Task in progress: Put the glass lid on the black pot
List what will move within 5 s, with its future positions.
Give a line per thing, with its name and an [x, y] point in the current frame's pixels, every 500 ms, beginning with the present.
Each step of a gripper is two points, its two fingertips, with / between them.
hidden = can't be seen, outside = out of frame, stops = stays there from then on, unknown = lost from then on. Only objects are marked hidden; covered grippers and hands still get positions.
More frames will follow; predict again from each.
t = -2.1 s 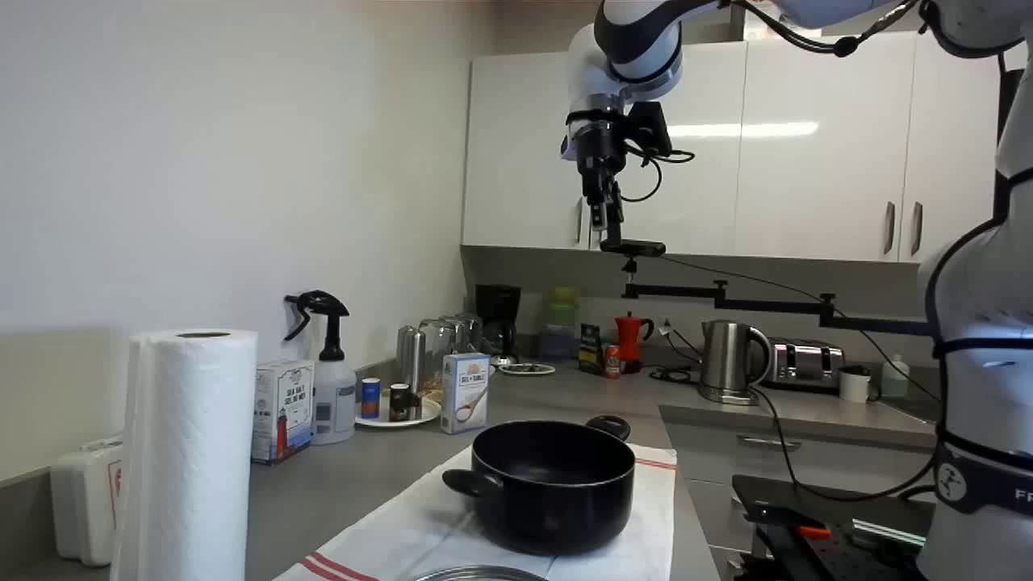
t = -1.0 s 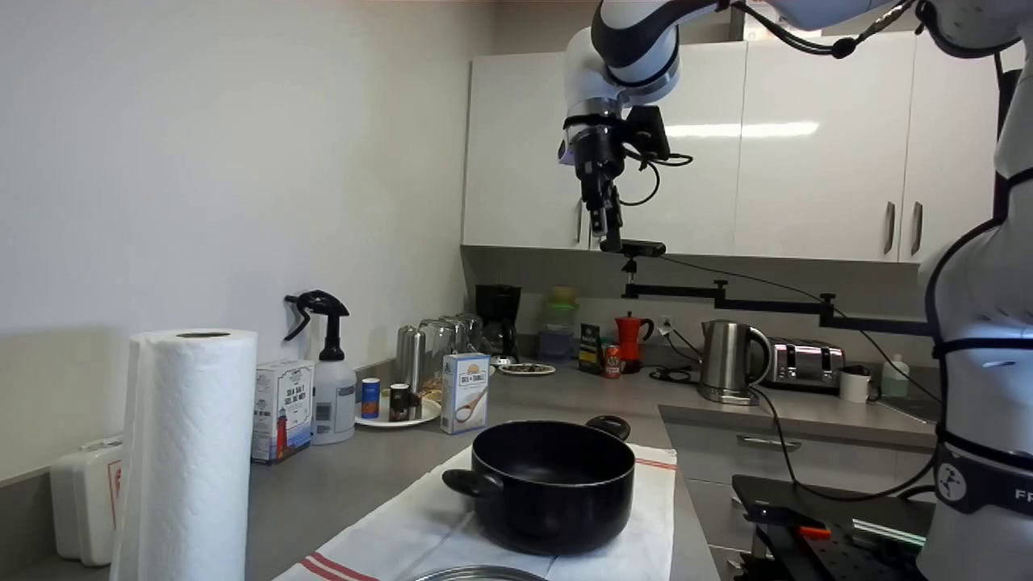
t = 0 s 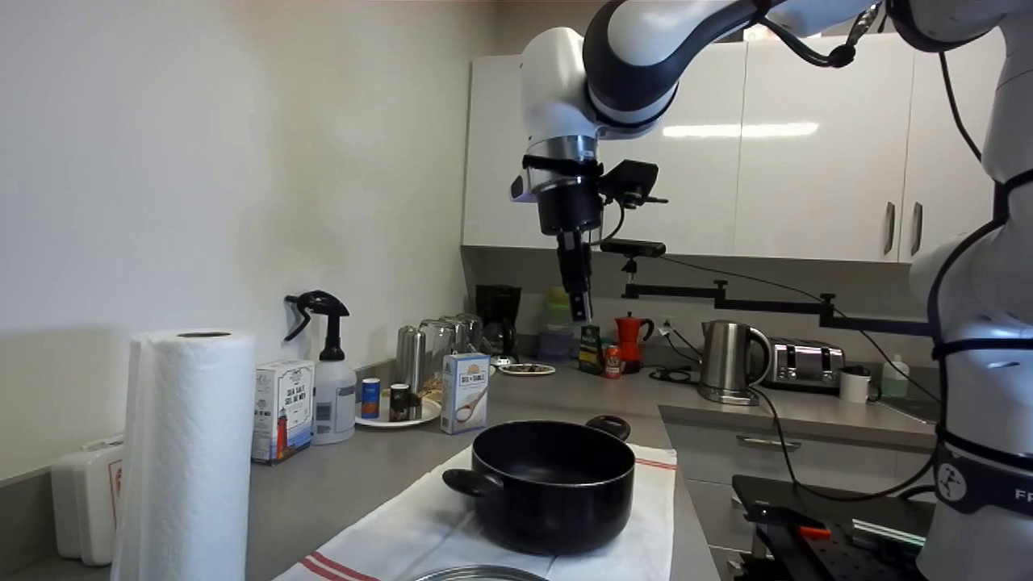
gripper: [584, 318]/[580, 326] [547, 363]/[546, 381] [514, 412]/[513, 439] [509, 483]/[514, 524] [515, 554]/outside outside [483, 579]/outside [472, 576]/outside outside outside [472, 565]/outside

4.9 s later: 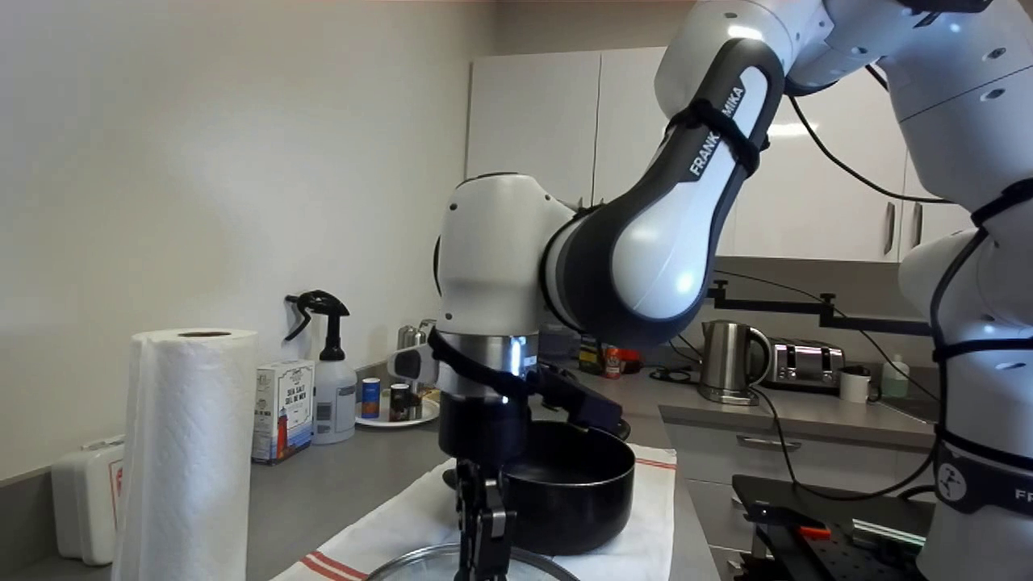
glass lid with black knob: [471, 579] [498, 579] [518, 541] [513, 457] [529, 422] [546, 417] [557, 419] [555, 428] [551, 438] stops
gripper: [470, 572]/outside [493, 540]/[512, 572] [509, 466]/[530, 490] [509, 401]/[516, 417] [528, 381]/[526, 391] [548, 380]/[542, 388] [560, 384]/[551, 393] [557, 393]/[546, 401] [553, 406]/[541, 415] stops

